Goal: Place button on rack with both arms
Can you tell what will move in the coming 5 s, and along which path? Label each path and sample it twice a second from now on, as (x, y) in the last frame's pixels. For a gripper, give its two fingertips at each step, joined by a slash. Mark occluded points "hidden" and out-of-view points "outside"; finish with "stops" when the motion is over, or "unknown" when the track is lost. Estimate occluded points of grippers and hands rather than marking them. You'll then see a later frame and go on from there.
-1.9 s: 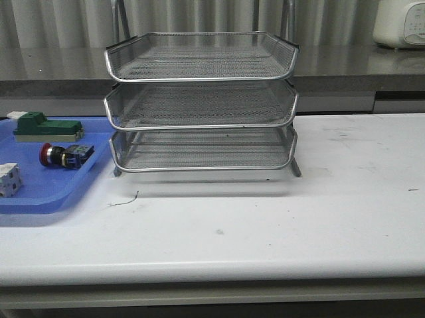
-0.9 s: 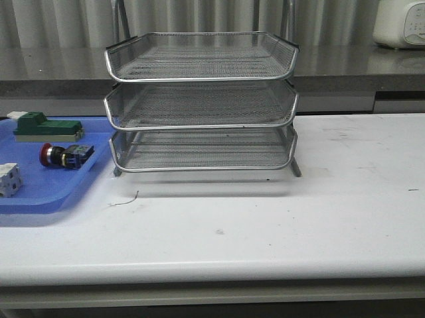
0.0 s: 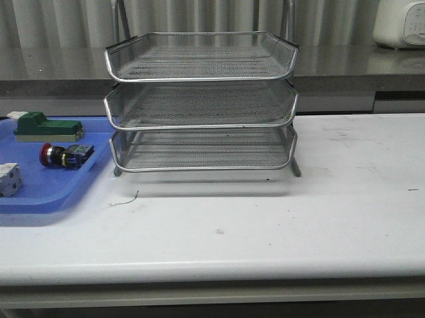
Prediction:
silver mesh tray: (201, 105) (201, 105) (201, 105) (201, 105) (201, 105) (201, 105) (201, 105) (200, 105) (198, 110) (198, 122) (199, 133)
robot's right gripper: outside outside outside (396, 71)/outside (296, 91)/(331, 115) (280, 102)/(299, 120) (279, 104)/(290, 116) (280, 108)/(286, 114) (281, 117)/(287, 122) (297, 135)/(304, 141) (315, 164)/(322, 170)

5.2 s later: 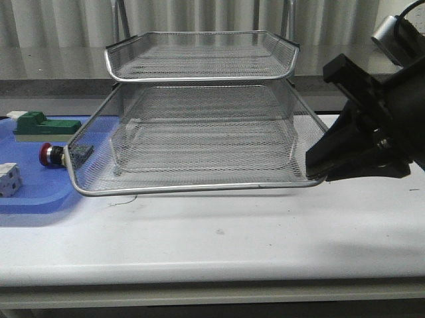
robot's left gripper: outside outside outside outside outside outside outside (17, 95)/(39, 109) (43, 138)/(62, 150) (58, 154)/(75, 167) (60, 159)/(76, 173)
robot's right gripper: (311, 163)/(324, 175) (359, 41)/(379, 58) outside outside outside outside stops

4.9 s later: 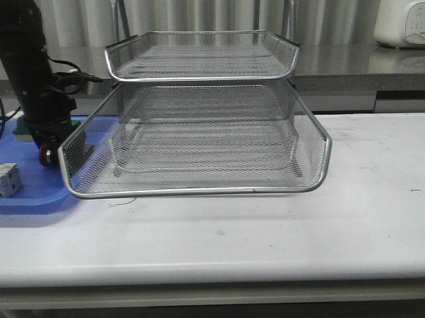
red push button switch: (66, 156) (62, 156) (60, 153) (21, 99) (14, 23) (89, 13) (191, 75) (197, 119) (198, 134) stops
robot's left gripper: (60, 159)/(76, 173) (64, 161)/(73, 169) (61, 160)/(69, 166) (21, 110)/(31, 114) outside (109, 8)/(121, 8) (194, 93)/(206, 98) (201, 138)/(213, 146) (199, 127)/(218, 139) (187, 90)/(207, 98) (133, 63)/(136, 64)

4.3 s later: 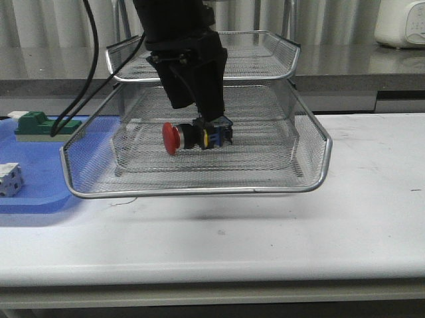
robot's left gripper: (195, 108)/(215, 119) (172, 55)/(181, 58) (32, 60)/(32, 60) outside outside stops
robot's right gripper: outside outside outside outside outside outside outside outside (330, 78)/(330, 78) (170, 226)/(171, 226) (180, 225)/(180, 225)

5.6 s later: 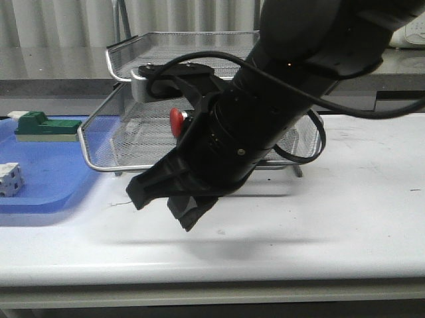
red push button switch: (200, 121) (201, 112) (201, 104) (202, 99) stops
silver mesh tray: (201, 125) (201, 118) (201, 110) (201, 106) stops
robot's right gripper: (178, 209)/(178, 209) (183, 171)/(183, 171) (189, 158)/(189, 158) (191, 122)/(191, 122) (312, 4)/(312, 4) outside outside stops

